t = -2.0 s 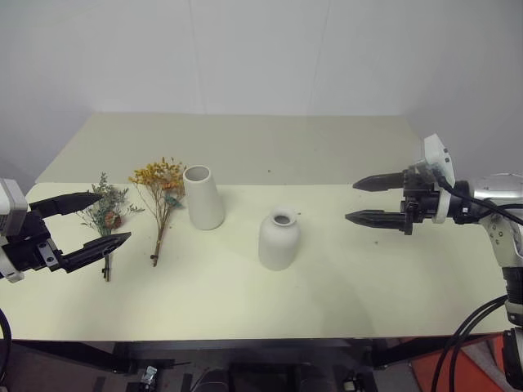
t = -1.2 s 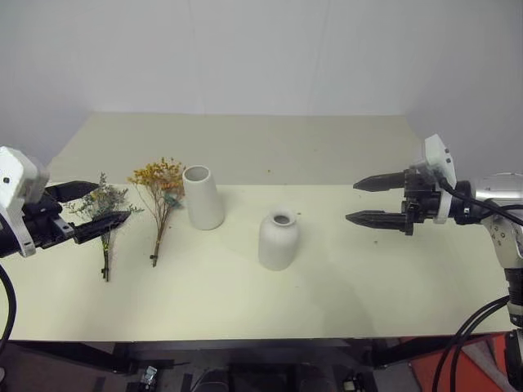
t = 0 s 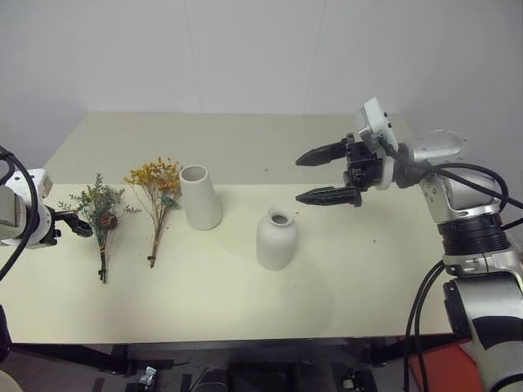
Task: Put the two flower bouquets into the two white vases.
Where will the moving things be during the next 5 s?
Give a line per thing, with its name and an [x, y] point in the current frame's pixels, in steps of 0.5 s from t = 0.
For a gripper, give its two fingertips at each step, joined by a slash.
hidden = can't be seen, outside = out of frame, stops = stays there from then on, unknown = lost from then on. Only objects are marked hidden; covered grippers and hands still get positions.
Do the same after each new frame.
green bouquet with pine cone: [105, 219] [105, 219] [105, 219] [102, 220] [97, 220] [82, 148] [101, 65] [158, 23] [173, 47] [180, 64] [184, 79]
left gripper: [71, 216]/[92, 234] [95, 209]/[117, 225] [93, 225]/[113, 242] [90, 238]/[106, 252] [91, 244]/[97, 249] [83, 188]/[87, 190] [108, 127]/[113, 129] [168, 88]/[173, 91] [187, 112]/[192, 114] [193, 131]/[197, 133] [194, 143]/[199, 145]
right gripper: [295, 163]/[295, 198] [297, 163]/[296, 198] [300, 161]/[299, 196] [299, 161]/[299, 198] [300, 163]/[300, 200] [301, 163]/[300, 198] [284, 147]/[276, 177] [272, 141]/[260, 167] [266, 141]/[254, 167] [262, 145]/[249, 172] [250, 153]/[239, 180]

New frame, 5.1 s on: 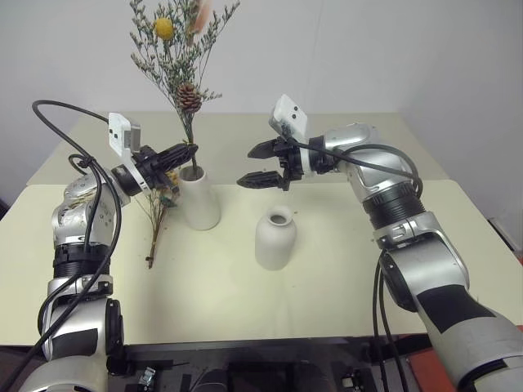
green bouquet with pine cone: [185, 82] [189, 124] [182, 145] stops
yellow flower bouquet: [155, 203] [155, 203] [155, 203] [155, 203] [155, 203] [155, 203] [145, 197] [134, 191] [98, 99] [123, 28] [188, 17]
left gripper: [194, 145]/[199, 147] [188, 156]/[198, 163] [167, 158]/[195, 176] [117, 173]/[151, 186] [136, 202]/[159, 215] [152, 220]/[172, 238] [142, 219]/[155, 231] [133, 219]/[138, 224] [107, 153]/[112, 155] [133, 66]/[138, 68] [197, 56]/[202, 58]
right gripper: [248, 155]/[236, 182] [246, 158]/[235, 185] [244, 161]/[235, 188] [250, 161]/[242, 189] [258, 163]/[252, 192] [253, 164]/[248, 195] [252, 165]/[248, 196] [252, 166]/[248, 196] [264, 169]/[259, 200] [282, 169]/[276, 198] [301, 171]/[293, 199]

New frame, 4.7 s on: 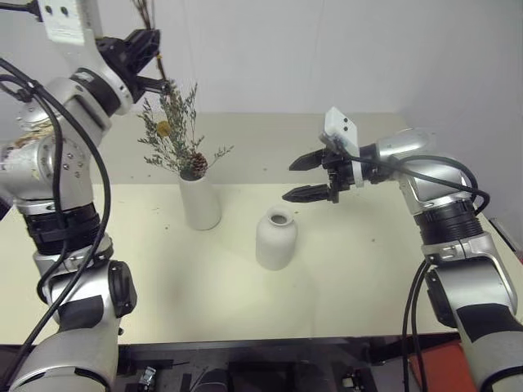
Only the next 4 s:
yellow flower bouquet: [145, 11] [217, 21] [267, 47] [285, 76] [294, 93] [293, 129] [287, 161] [295, 176] [293, 176]
left gripper: [154, 30]/[159, 32] [225, 74]/[231, 76] [273, 118]/[278, 121] [284, 152]/[290, 155] [287, 171]/[292, 174] [284, 183]/[291, 192] [275, 186]/[293, 213] [220, 195]/[236, 225] [165, 194]/[188, 225]
right gripper: [288, 168]/[282, 197] [309, 172]/[301, 201] [320, 182]/[312, 211] [322, 191]/[315, 221] [323, 193]/[316, 224] [322, 194]/[314, 225] [321, 194]/[314, 225] [325, 197]/[317, 228] [343, 198]/[335, 227]

